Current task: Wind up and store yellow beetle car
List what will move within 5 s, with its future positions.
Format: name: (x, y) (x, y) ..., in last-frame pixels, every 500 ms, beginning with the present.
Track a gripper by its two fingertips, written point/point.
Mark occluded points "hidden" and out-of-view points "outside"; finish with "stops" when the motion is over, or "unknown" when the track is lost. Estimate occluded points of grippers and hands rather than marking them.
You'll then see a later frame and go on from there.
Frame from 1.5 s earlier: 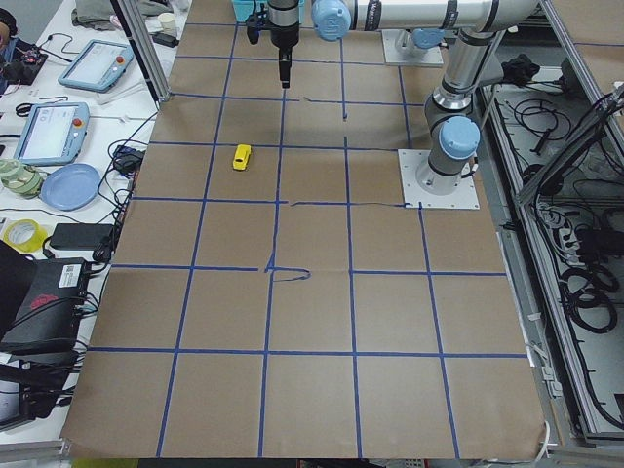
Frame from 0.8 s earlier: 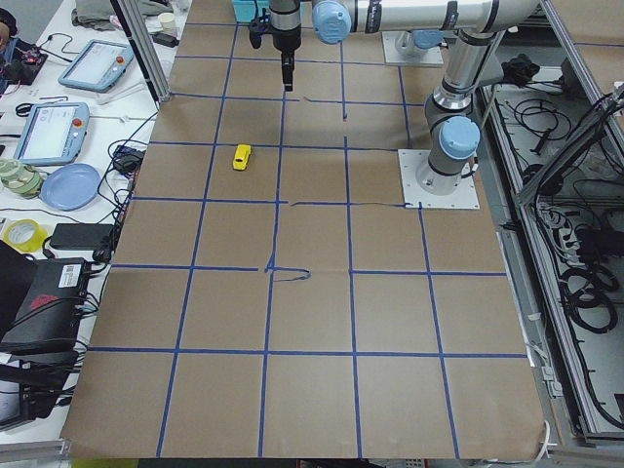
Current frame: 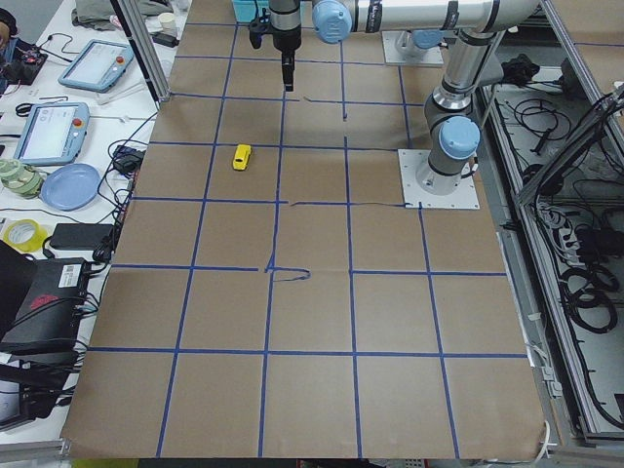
robot's left gripper: (290, 91)/(291, 71) (294, 91)/(295, 71) (296, 91)/(296, 70) (296, 92)/(296, 73) (285, 97)/(284, 78) (281, 102)/(265, 86) (276, 117)/(252, 107) (264, 132)/(239, 126) (259, 147)/(234, 142) (255, 154)/(231, 149) (253, 158)/(230, 153)

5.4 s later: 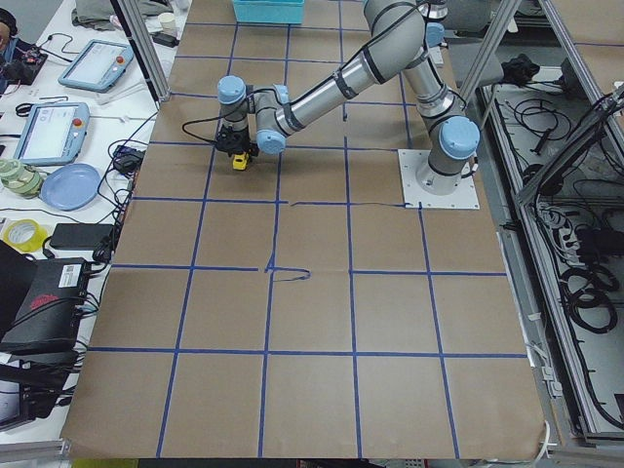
yellow beetle toy car: (242, 157) (237, 157) (240, 146) (243, 134) (244, 133) (244, 137) (245, 141) (244, 147) (242, 154) (240, 163) (239, 172)
robot's left gripper: (252, 160)/(230, 155) (244, 158)/(232, 155) (241, 148)/(230, 146) (248, 132)/(236, 132) (250, 130)/(239, 130) (251, 134)/(240, 134) (250, 140)/(239, 140) (249, 146)/(238, 145) (249, 153)/(238, 153) (247, 162)/(235, 162) (244, 173)/(232, 173)

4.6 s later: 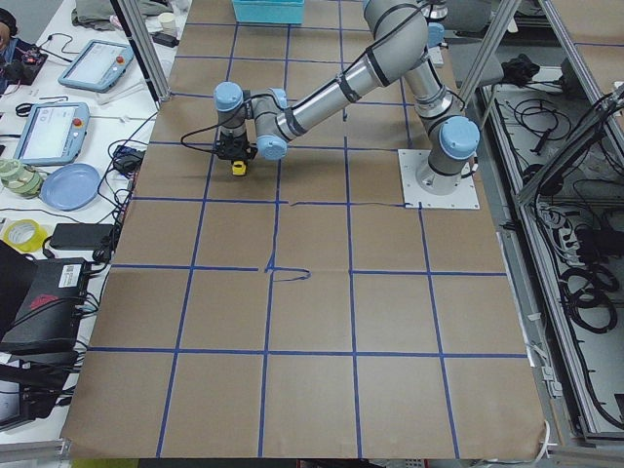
yellow beetle toy car: (240, 164) (239, 173) (238, 183) (236, 189) (235, 193) (242, 155) (251, 111) hidden hidden hidden hidden
robot's left gripper: (246, 164)/(235, 163) (244, 174)/(232, 174) (244, 184)/(232, 183) (243, 191)/(231, 191) (242, 196)/(229, 195) (243, 185)/(219, 183) (236, 168)/(214, 154) (237, 135)/(223, 116) (267, 106)/(255, 87) (276, 105)/(272, 85) (277, 88)/(279, 68)

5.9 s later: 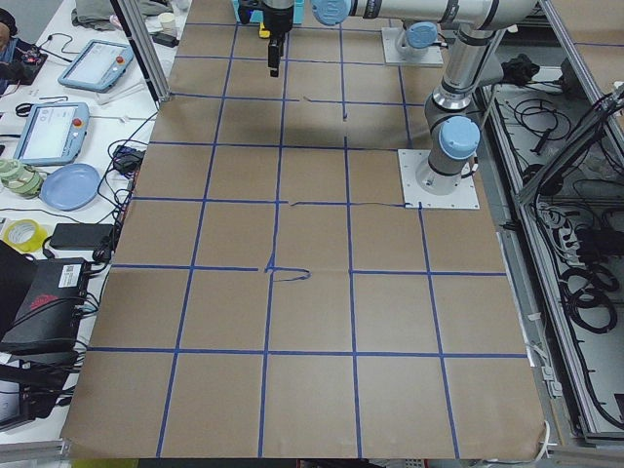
robot's right gripper: (277, 5)/outside (278, 13)/(294, 5) (276, 15)/(294, 10) (266, 19)/(285, 17) (264, 22)/(283, 20) (263, 23)/(282, 23) (260, 23)/(279, 23) (258, 25)/(276, 25) (257, 27)/(276, 27) (259, 29)/(275, 29) (262, 30)/(271, 31)

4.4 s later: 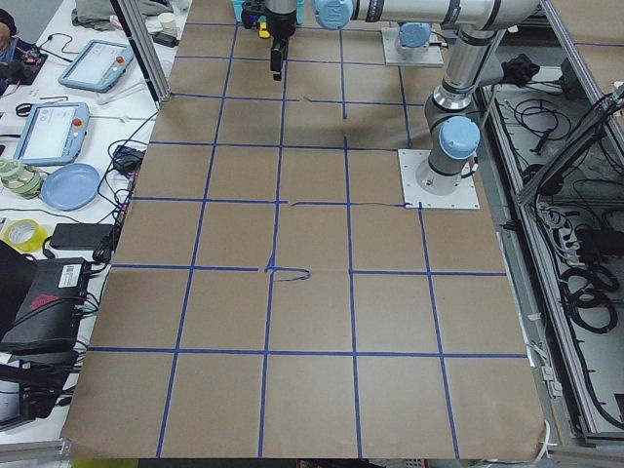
robot's right gripper: (259, 29)/(276, 29) (262, 30)/(272, 30) (260, 25)/(269, 26) (260, 9)/(270, 10) outside outside outside outside (271, 0)/outside (271, 5)/outside outside

